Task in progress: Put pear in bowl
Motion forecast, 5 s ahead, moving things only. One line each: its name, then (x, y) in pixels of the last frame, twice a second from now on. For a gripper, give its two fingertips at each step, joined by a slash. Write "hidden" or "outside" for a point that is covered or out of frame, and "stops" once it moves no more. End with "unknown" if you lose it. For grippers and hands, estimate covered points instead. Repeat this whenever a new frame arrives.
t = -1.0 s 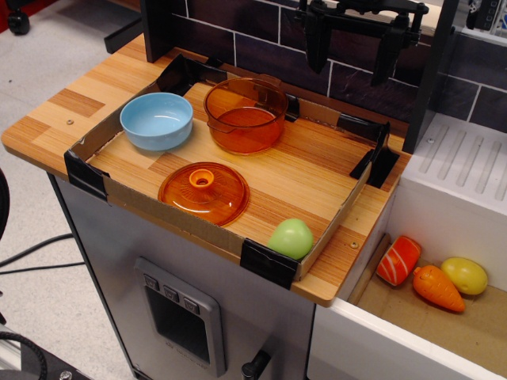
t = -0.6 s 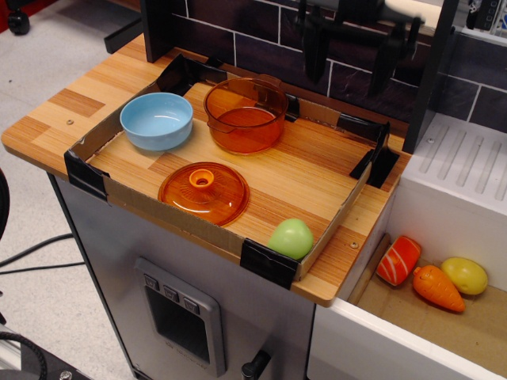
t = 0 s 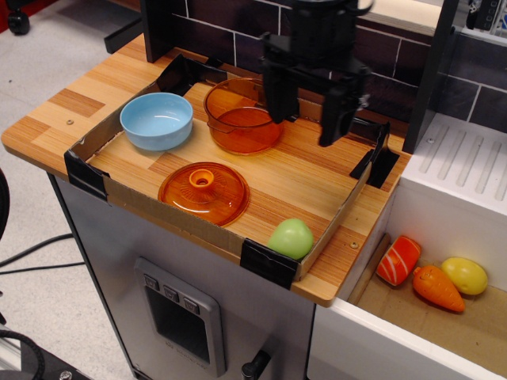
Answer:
green pear: (290, 241) (290, 241) (290, 241) (290, 241) (270, 226) (269, 224) (262, 181) (222, 112) (180, 85) (161, 90) (156, 95)
black robot gripper: (279, 122)/(326, 145) (256, 159)/(292, 186) (253, 189)/(284, 221) (263, 198)/(297, 231) (261, 218)/(292, 249) (258, 219)/(288, 247) (250, 182)/(283, 199) (207, 116)/(245, 125) (165, 90)/(203, 96) (147, 97)/(184, 102) (140, 89)/(178, 94)

